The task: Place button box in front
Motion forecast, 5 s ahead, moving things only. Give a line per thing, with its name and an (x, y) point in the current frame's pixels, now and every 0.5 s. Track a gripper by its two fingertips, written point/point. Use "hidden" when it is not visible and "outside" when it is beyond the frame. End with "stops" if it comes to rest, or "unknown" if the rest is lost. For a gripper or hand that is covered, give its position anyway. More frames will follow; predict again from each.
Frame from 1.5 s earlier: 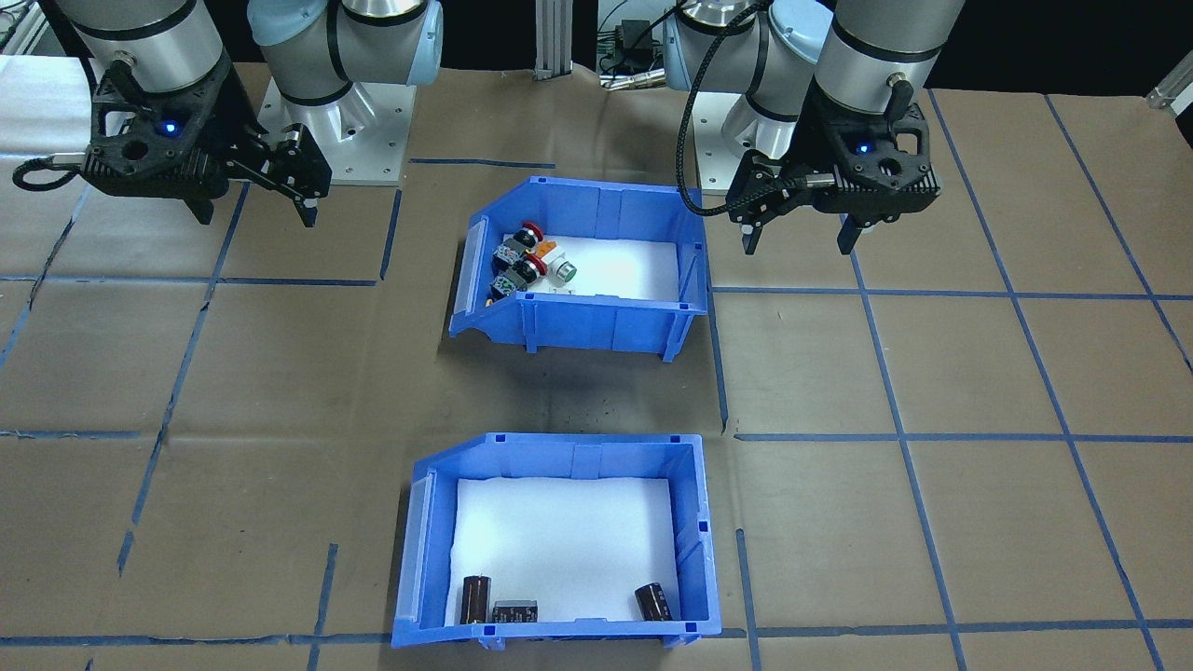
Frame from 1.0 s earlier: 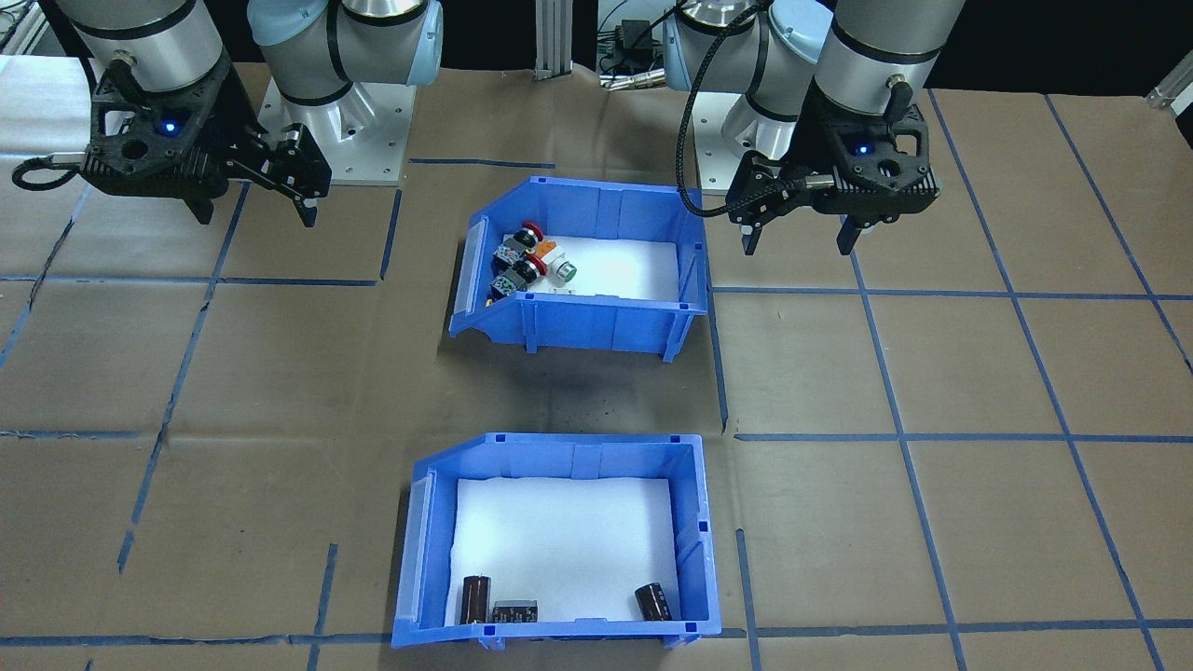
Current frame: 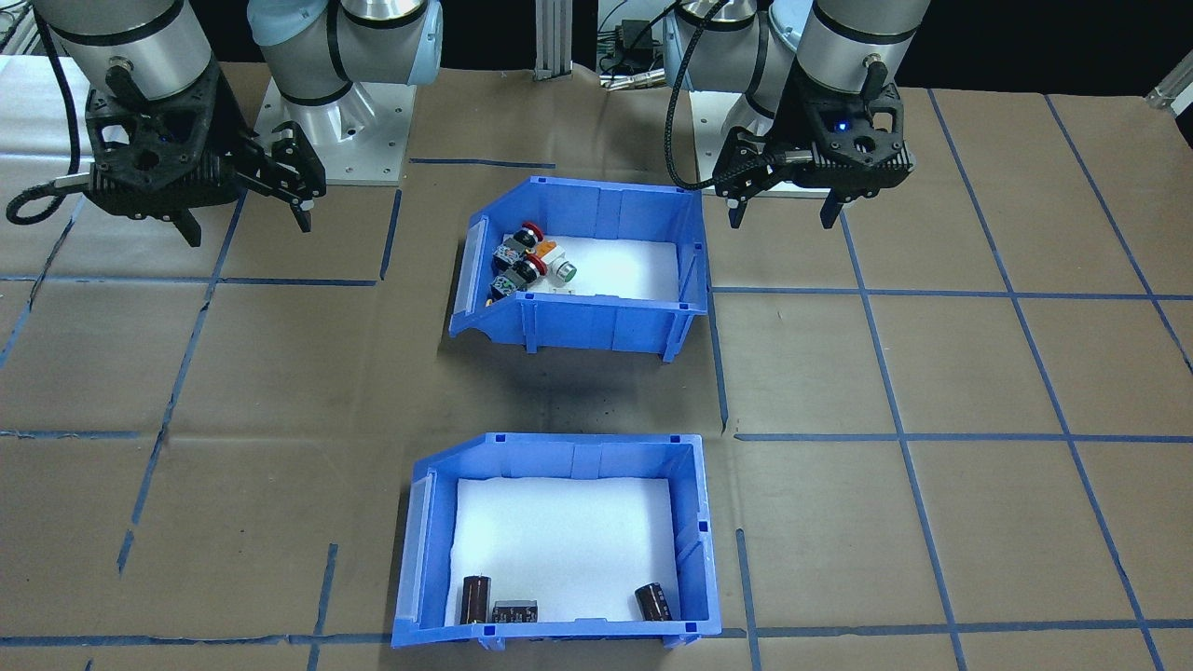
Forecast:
blue bin with push buttons: (583, 267) (583, 267) (583, 267) (583, 267) (583, 267) (583, 267) (583, 267) (586, 270) (594, 278) (601, 286) (612, 326)
blue bin with black capacitors: (559, 541) (559, 541) (559, 541) (559, 541) (559, 541) (559, 542) (559, 545) (527, 555) (443, 578) (359, 602) (276, 590)
robot's left gripper: (819, 223)/(735, 223) (806, 206)/(727, 210) (774, 195)/(698, 206) (724, 172)/(662, 202) (654, 172)/(621, 216) (648, 149)/(632, 193) (633, 148)/(630, 195) (619, 166)/(617, 210) (609, 205)/(608, 212) (606, 214)/(606, 214) (639, 248)/(639, 248)
robot's right gripper: (304, 227)/(202, 240) (328, 296)/(231, 343) (441, 388)/(382, 472) (530, 411)/(506, 503) (588, 418)/(580, 505) (602, 433)/(596, 513) (597, 462)/(594, 495) (583, 484)/(582, 489) (560, 496)/(560, 501) (447, 528)/(446, 533) (317, 524)/(315, 529)

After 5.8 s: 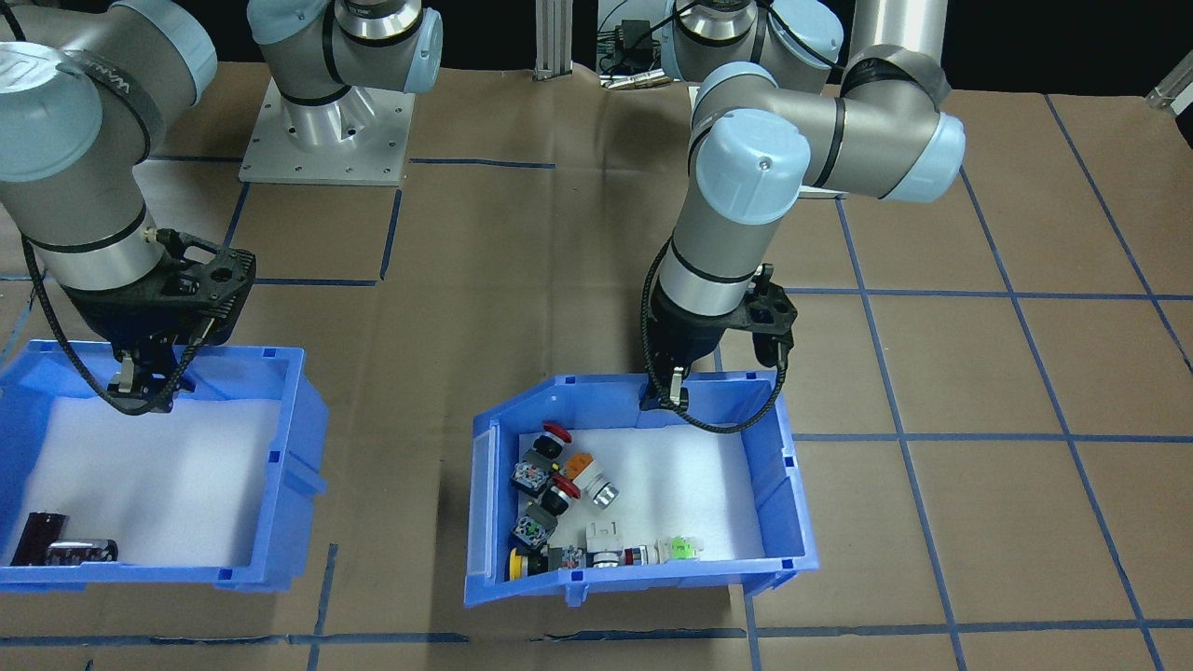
blue bin with push buttons: (641, 486) (555, 524) (541, 532) (536, 537) stops
blue bin with black capacitors: (147, 468) (173, 417) (175, 404) (175, 395) (177, 378) (184, 349) (222, 304) (278, 283) (341, 275) (393, 271) (445, 267)
robot's left gripper: (650, 401)/(650, 401) (578, 442)/(578, 442) (554, 453)/(554, 453) (551, 455)/(551, 455) (550, 423)/(546, 489) (563, 393)/(557, 463) (636, 289)/(607, 354) (735, 174)/(672, 217) (797, 136)/(715, 148) (828, 152)/(742, 138) (830, 210)/(744, 192)
robot's right gripper: (192, 393)/(191, 397) (216, 351)/(215, 354) (220, 337)/(218, 341) (218, 330)/(216, 333) (213, 317)/(211, 321) (228, 287)/(227, 290) (261, 241)/(260, 244) (303, 230)/(301, 233) (386, 213)/(385, 217) (458, 196)/(458, 200) (495, 203)/(495, 207)

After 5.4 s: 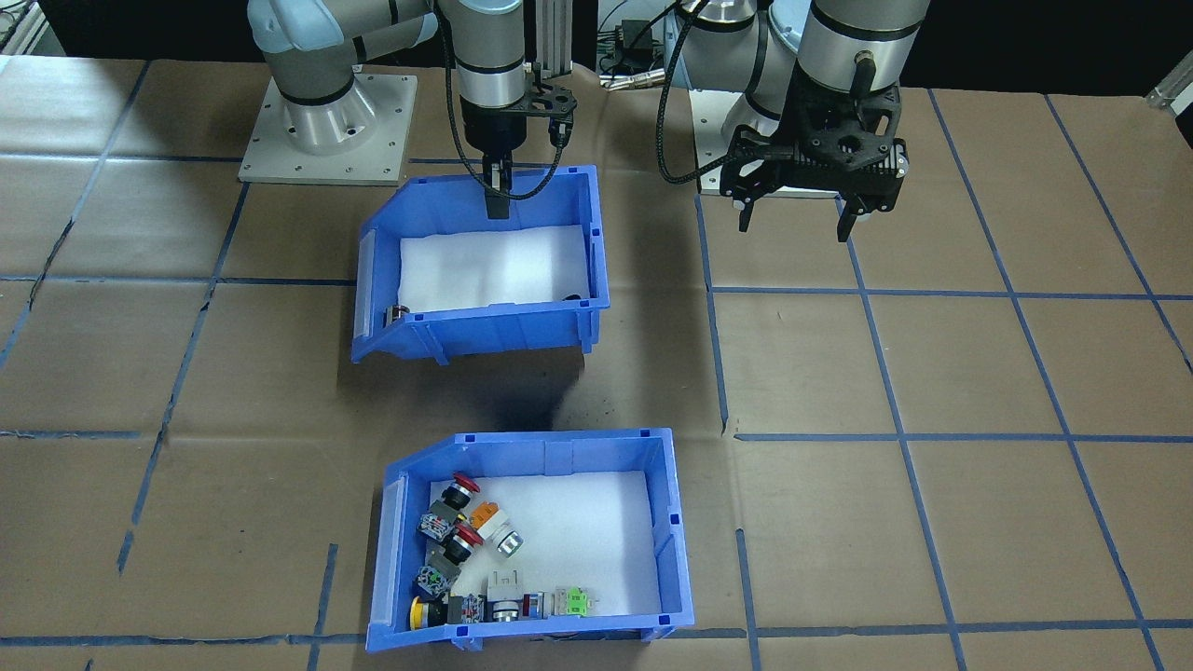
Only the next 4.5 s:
robot's left gripper: (834, 236)/(745, 226) (834, 235)/(746, 238) (834, 234)/(747, 242) (836, 238)/(749, 246) (837, 242)/(749, 249) (838, 244)/(750, 252) (838, 244)/(750, 252) (840, 251)/(751, 259) stops
robot's right gripper: (502, 215)/(502, 219) (505, 228)/(504, 232) (513, 201)/(506, 243) (513, 196)/(504, 237) (475, 164)/(452, 211) (397, 182)/(340, 231) (332, 222)/(240, 248) (308, 262)/(208, 265) (312, 263)/(216, 260) (312, 257)/(216, 254)

